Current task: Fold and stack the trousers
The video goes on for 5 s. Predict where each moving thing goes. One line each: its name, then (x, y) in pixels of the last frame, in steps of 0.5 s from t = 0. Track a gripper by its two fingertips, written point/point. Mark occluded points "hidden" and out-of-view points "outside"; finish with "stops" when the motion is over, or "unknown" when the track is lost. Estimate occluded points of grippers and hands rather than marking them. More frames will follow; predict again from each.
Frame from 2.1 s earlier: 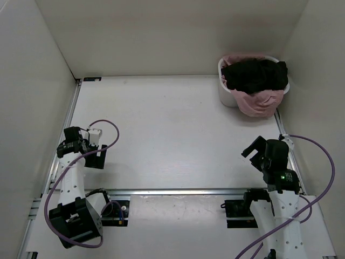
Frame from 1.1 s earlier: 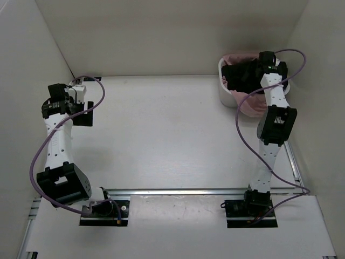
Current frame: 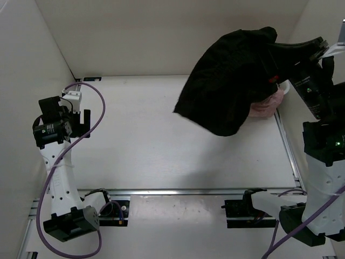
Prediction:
black trousers: (226, 81) (200, 112) (184, 133) (178, 134) (153, 139) (142, 142) (141, 142) (145, 141) (185, 115) (191, 112) (190, 112)
robot's left gripper: (65, 129)/(87, 130) (62, 119)/(83, 121) (107, 116)/(121, 126) (142, 138)/(148, 148) (138, 167)/(138, 178) (156, 125)/(160, 144) (123, 119)/(135, 127) (113, 132)/(113, 132) (111, 138)/(116, 141) (121, 133)/(127, 137) (125, 133)/(134, 140)
robot's right gripper: (255, 39)/(255, 39) (171, 75)/(183, 77) (201, 125)/(217, 127) (208, 143)/(220, 147) (165, 114)/(172, 113) (187, 115)/(204, 116) (172, 157)/(187, 157) (183, 139)/(183, 139) (192, 89)/(207, 93) (201, 113)/(217, 117) (211, 118)/(211, 118)

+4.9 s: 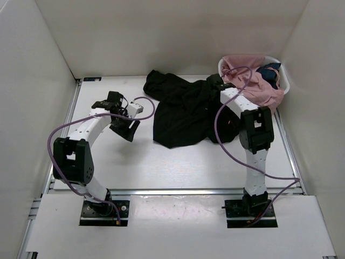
black trousers: (190, 112) (192, 116) (198, 125) (196, 126) (186, 131) (187, 132) (185, 135) (176, 134) (175, 134) (175, 134) (176, 131)
robot's left gripper: (123, 134)/(132, 141) (144, 114)/(154, 121) (154, 106)/(165, 114) (157, 121)/(157, 121) (127, 147)/(136, 158) (144, 111)/(155, 117) (130, 123)/(130, 123) (90, 163)/(103, 166) (92, 123)/(106, 127) (119, 129)/(127, 133) (104, 115)/(104, 115)
robot's right gripper: (210, 114)/(210, 114) (216, 150)/(216, 150) (228, 171)/(240, 182) (228, 166)/(239, 175) (234, 163)/(234, 163) (235, 165)/(235, 165) (239, 157)/(239, 157) (235, 156)/(235, 156) (235, 157)/(235, 157) (236, 159)/(236, 159) (243, 143)/(243, 143)

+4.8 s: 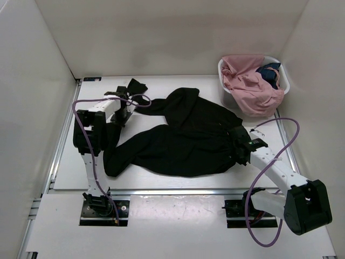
black trousers: (175, 134) (176, 127) (176, 130) (174, 144) (172, 146) (175, 144) (183, 142) (181, 151) (179, 152) (179, 153) (175, 158)
robot's left gripper: (119, 131)/(119, 131) (54, 101)/(54, 101) (71, 158)/(72, 158) (52, 181)/(66, 178) (54, 195)/(71, 190) (64, 185)/(64, 185) (67, 169)/(68, 169) (51, 173)/(65, 171) (100, 99)/(113, 102) (133, 103)/(137, 104) (108, 131)/(111, 132)
robot's right gripper: (237, 159)/(237, 159) (263, 122)/(263, 122) (258, 149)/(258, 149) (255, 158)/(255, 158) (256, 159)/(256, 159) (260, 157)/(260, 157) (275, 173)/(275, 173) (280, 161)/(287, 177) (261, 143)/(272, 154) (257, 142)/(266, 152) (254, 157)/(254, 157)

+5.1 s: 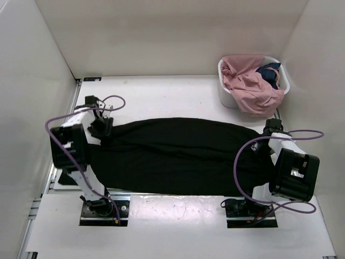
black trousers: (174, 159) (173, 159) (172, 159) (172, 160) (172, 161) (171, 161) (172, 160) (172, 157) (171, 163) (167, 171) (166, 174)
robot's left gripper: (103, 139)/(111, 139) (85, 115)/(101, 116) (97, 131)/(98, 131) (85, 107)/(85, 107) (75, 156)/(88, 154) (64, 128)/(78, 126) (87, 132)/(87, 132) (63, 94)/(63, 94) (66, 134)/(66, 134) (61, 174)/(61, 174) (56, 175)/(56, 175)
robot's right gripper: (253, 157)/(253, 157) (259, 129)/(267, 137) (254, 140)/(257, 144) (263, 138)/(263, 138) (263, 143)/(263, 143) (262, 145)/(262, 145) (265, 144)/(265, 144) (275, 132)/(275, 132) (272, 147)/(272, 147) (274, 180)/(274, 180) (282, 179)/(282, 179)

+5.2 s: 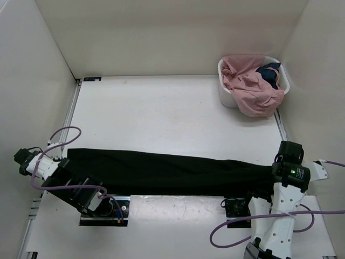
black trousers: (166, 175) (166, 175) (168, 174) (171, 169) (168, 153) (166, 152) stops
robot's left gripper: (60, 178)/(60, 178) (48, 177)/(57, 177) (75, 159)/(84, 162) (80, 154)/(88, 156) (78, 142)/(88, 144) (77, 153)/(88, 154) (74, 157)/(85, 157) (74, 157)/(85, 157) (74, 157)/(85, 157) (74, 157)/(85, 157) (79, 141)/(90, 145)
robot's right gripper: (281, 177)/(282, 182) (281, 165)/(288, 177) (248, 173)/(255, 179) (243, 163)/(248, 167) (239, 129)/(246, 134) (256, 139)/(267, 152) (255, 149)/(255, 149) (260, 153)/(260, 153) (253, 161)/(264, 177) (255, 162)/(262, 175) (259, 158)/(259, 159)

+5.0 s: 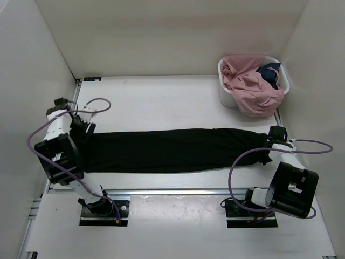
robot's left gripper: (79, 141)/(90, 145) (158, 135)/(162, 144) (173, 152)/(175, 160) (172, 162)/(172, 162) (166, 173)/(167, 178) (163, 173)/(164, 183) (133, 149)/(139, 158) (106, 159)/(114, 167) (105, 158)/(114, 168) (106, 159)/(116, 168) (111, 154)/(120, 164)
robot's right gripper: (259, 158)/(259, 159) (258, 157)/(258, 158) (258, 159)/(258, 160) (258, 161)/(258, 161) (258, 161)/(258, 162) (263, 147)/(273, 159) (257, 149)/(257, 149) (243, 159)/(243, 159) (256, 144)/(268, 160) (251, 157)/(258, 173) (253, 146)/(253, 146)

